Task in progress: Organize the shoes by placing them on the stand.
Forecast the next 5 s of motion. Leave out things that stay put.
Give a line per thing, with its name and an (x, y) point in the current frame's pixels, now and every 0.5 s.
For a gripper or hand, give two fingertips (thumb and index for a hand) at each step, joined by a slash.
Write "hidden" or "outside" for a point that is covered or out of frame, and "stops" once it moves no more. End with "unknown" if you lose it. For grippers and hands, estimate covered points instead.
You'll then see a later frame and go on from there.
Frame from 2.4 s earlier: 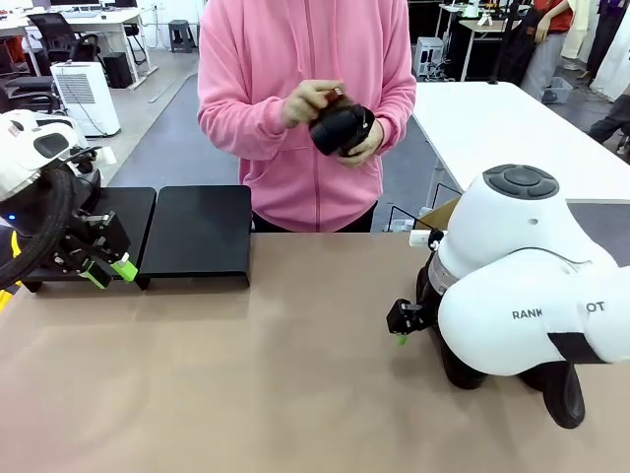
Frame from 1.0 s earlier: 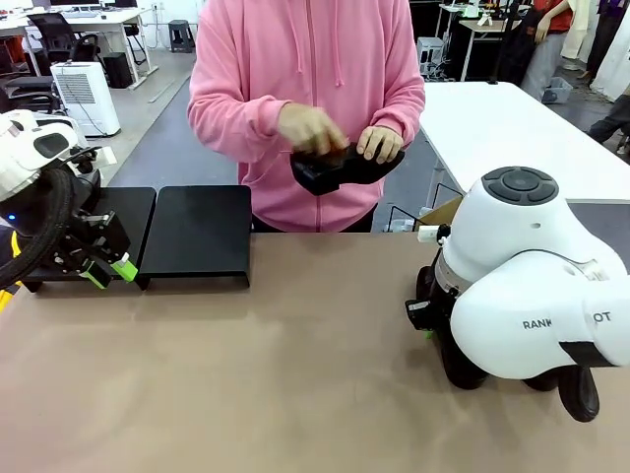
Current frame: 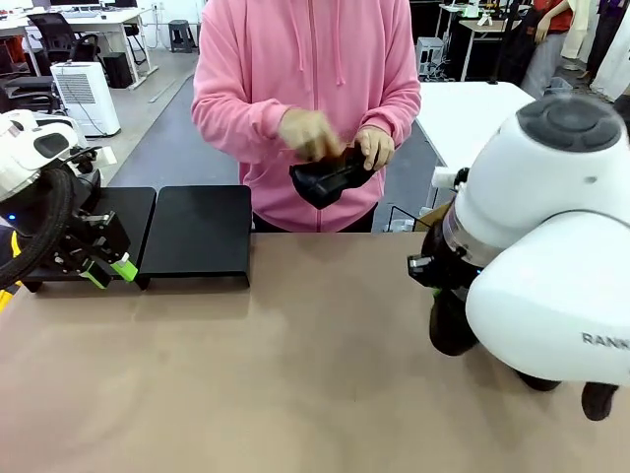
black leather shoe: (451, 288) (372, 319) (343, 347) (340, 359) stops
black leather shoe: (333, 174) (332, 172) (335, 167) (339, 156) (348, 141) (360, 127) (369, 121) (378, 114) (389, 105) (390, 109) (393, 110)
brown wooden shoe brush: (324, 153) (330, 153) (321, 155) (309, 150) (315, 134) (331, 115) (343, 106) (351, 100) (352, 95) (353, 99) (345, 97)
hand on the left: (328, 144)/(341, 152) (337, 141)/(353, 146) (327, 143)/(341, 151) (308, 139)/(319, 142) (309, 123)/(319, 121) (324, 104)/(336, 98) (334, 95)/(349, 86) (342, 87)/(358, 77) (345, 83)/(360, 73) (348, 89)/(365, 83) (341, 89)/(358, 83)
hand on the right: (358, 146)/(368, 168) (358, 147)/(364, 162) (357, 148)/(362, 158) (362, 147)/(367, 157) (368, 140)/(366, 152) (375, 132)/(362, 147) (387, 127)/(369, 142) (398, 124)/(372, 137) (407, 129)/(371, 134) (406, 135)/(368, 132) (408, 146)/(372, 126)
robot's left gripper: (130, 276)/(107, 282) (130, 276)/(107, 282) (130, 276)/(107, 281) (130, 276)/(107, 281) (130, 276)/(107, 281) (130, 276)/(107, 281) (130, 276)/(107, 281) (149, 287)/(126, 292) (234, 326)/(207, 337) (273, 332)/(244, 341) (311, 356)/(283, 359)
robot's right gripper: (438, 291)/(436, 291) (347, 325)/(344, 325) (326, 349)/(324, 348) (327, 358)/(316, 357) (337, 333)/(297, 327) (351, 328)/(294, 319) (350, 331)/(293, 322) (395, 311)/(338, 300) (502, 297)/(445, 277) (510, 302)/(453, 280) (509, 301)/(452, 279)

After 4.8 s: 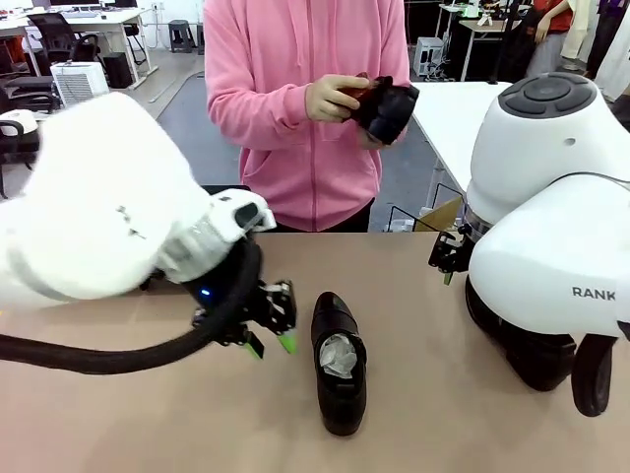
black leather shoe: (339, 364) (339, 364) (339, 364) (339, 364) (338, 364) (340, 370) (317, 356) (197, 258) (129, 219) (131, 223) (107, 215)
black leather shoe: (384, 109) (392, 112) (387, 119) (393, 125) (403, 131) (402, 134) (403, 134) (412, 134) (402, 129) (407, 114) (411, 109)
brown wooden shoe brush: (356, 96) (343, 97) (346, 101) (352, 112) (356, 127) (360, 128) (360, 127) (353, 138) (367, 111) stops
hand on the left: (351, 89)/(371, 84) (338, 90)/(357, 88) (343, 93)/(363, 92) (350, 102)/(369, 100) (356, 113)/(375, 110) (361, 113)/(381, 110) (362, 113)/(380, 109) (351, 126)/(370, 126) (366, 102)/(387, 101) (366, 102)/(385, 108) (373, 95)/(384, 108)
hand on the right: (398, 136)/(361, 133) (403, 147)/(373, 122) (401, 148)/(373, 129) (405, 121)/(410, 142) (419, 97)/(439, 138) (426, 94)/(440, 135) (430, 97)/(441, 139) (437, 101)/(448, 146) (414, 111)/(421, 158) (409, 136)/(396, 127) (411, 136)/(391, 120)
robot's left gripper: (289, 344)/(261, 351) (315, 353)/(288, 352) (330, 346)/(303, 349) (334, 360)/(306, 366) (325, 375)/(307, 379) (326, 382)/(323, 382) (301, 368)/(299, 368) (156, 271)/(154, 271) (96, 235)/(94, 235) (100, 239)/(98, 239) (78, 230)/(76, 229)

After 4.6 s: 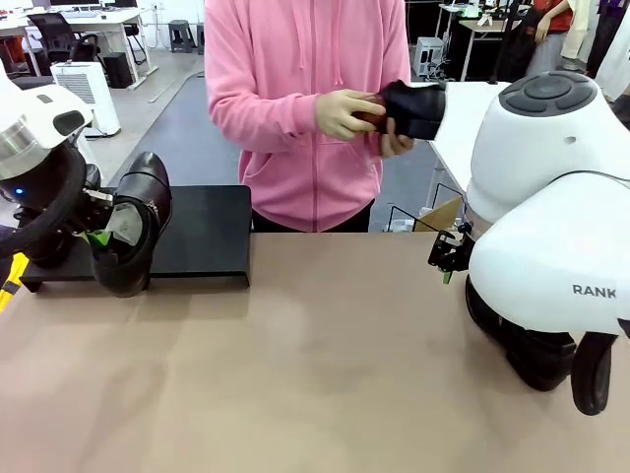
black leather shoe: (132, 224) (101, 213) (101, 204) (100, 195) (109, 203) (109, 215) (115, 218) stops
black leather shoe: (408, 111) (411, 108) (409, 115) (407, 122) (390, 140) (382, 147) (393, 155) (384, 153) (406, 162) (437, 174) hidden
brown wooden shoe brush: (366, 112) (370, 110) (372, 111) (373, 112) (363, 122) (380, 110) (308, 136) (270, 148) (271, 152) (280, 154) (317, 159)
hand on the left: (366, 102)/(385, 109) (374, 94)/(384, 107) (375, 96)/(385, 110) (375, 98)/(387, 112) (363, 109)/(381, 107) (381, 97)/(400, 90) (312, 121)/(315, 134) (275, 135)/(272, 153) (276, 139)/(273, 159) (285, 140)/(282, 163) (324, 146)/(319, 169)
hand on the right: (408, 141)/(391, 121) (412, 135)/(391, 119) (413, 144)/(386, 127) (413, 154)/(382, 134) (413, 107)/(427, 153) (411, 104)/(423, 146) (410, 130)/(394, 173) (396, 124)/(382, 167) (411, 131)/(402, 172) (433, 144)/(428, 182) (485, 204)/(482, 232)
robot's left gripper: (100, 240)/(98, 240) (66, 227)/(63, 227) (42, 205)/(40, 205) (71, 212)/(69, 212) (86, 218)/(84, 218) (87, 220)/(82, 220) (94, 207)/(65, 211) (101, 206)/(54, 212) (101, 206)/(55, 211) (121, 181)/(73, 186) (156, 281)/(116, 285)

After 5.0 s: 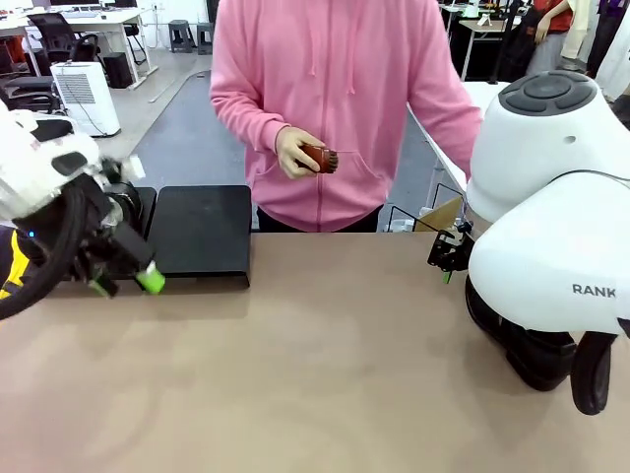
black leather shoe: (521, 329) (521, 329) (521, 329) (521, 329) (521, 329) (521, 329) (521, 329) (521, 329) (521, 329) (517, 327) (498, 314)
brown wooden shoe brush: (317, 159) (315, 162) (313, 166) (308, 167) (290, 162) (286, 161) (291, 162) (296, 164) (298, 166) stops
hand on the left: (324, 146)/(319, 169) (322, 150)/(316, 173) (321, 154)/(313, 177) (316, 156)/(308, 179) (295, 150)/(292, 175) (289, 150)/(288, 176) (293, 152)/(292, 179) (297, 155)/(296, 183) (294, 158)/(294, 186) stops
hand on the right: (485, 204)/(482, 232) (499, 221)/(496, 246) (513, 238)/(510, 260) (504, 247)/(503, 266) (405, 228)/(409, 238) (368, 221)/(375, 229) (373, 222)/(381, 231) (378, 223)/(386, 233) (379, 226)/(387, 236) stops
robot's left gripper: (156, 281)/(116, 285) (142, 311)/(105, 314) stops
robot's right gripper: (508, 300)/(451, 279) (520, 311)/(455, 300) (549, 304)/(483, 306) (548, 304)/(482, 306) (568, 298)/(511, 306) (584, 316)/(535, 322) (567, 308)/(535, 312) (561, 310)/(530, 315) (562, 324)/(530, 328) (555, 331)/(528, 335) (543, 335)/(540, 335)

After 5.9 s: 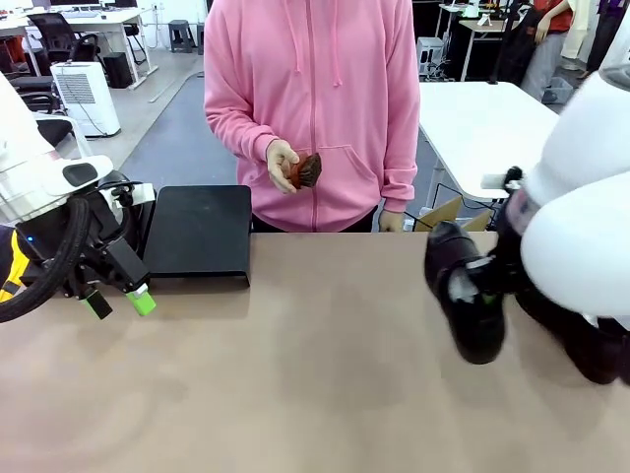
black leather shoe: (465, 292) (403, 328) (342, 363) (331, 374) stops
robot's left gripper: (145, 312)/(107, 315) (145, 313)/(107, 315) (144, 313)/(107, 315) (144, 313)/(107, 315) (144, 313)/(106, 315) (144, 313)/(106, 315) (144, 313)/(106, 315) (227, 374)/(190, 357) (320, 386)/(272, 369) (368, 359)/(310, 347) (372, 363)/(313, 352)
robot's right gripper: (497, 301)/(495, 301) (397, 347)/(394, 347) (356, 373)/(353, 372) (365, 372)/(342, 370) (396, 341)/(345, 333) (396, 349)/(340, 341) (396, 350)/(340, 341) (497, 330)/(438, 309) (512, 326)/(453, 303) stops

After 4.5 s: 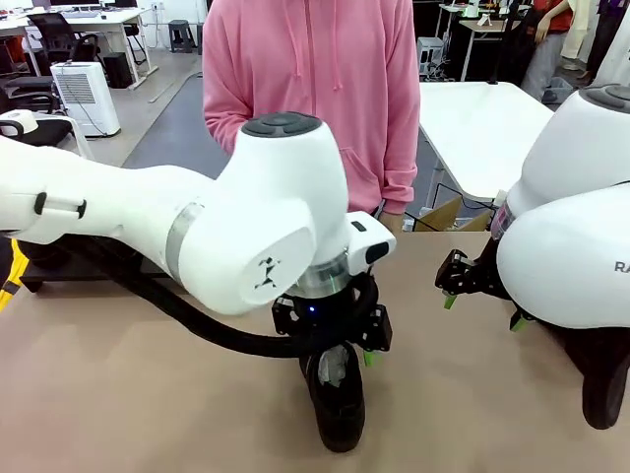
black leather shoe: (332, 377) (332, 377) (332, 377) (332, 377) (332, 377) (332, 377) (332, 377) (323, 372) (272, 348) (189, 263) (160, 229)
robot's left gripper: (368, 359)/(310, 347) (372, 363)/(313, 352) (389, 346)/(329, 350) (401, 353)/(345, 366) (397, 354)/(344, 369) (395, 364)/(350, 375) (373, 373)/(354, 377) (361, 377)/(358, 377) (308, 356)/(305, 356) (200, 266)/(197, 266) (177, 230)/(174, 230)

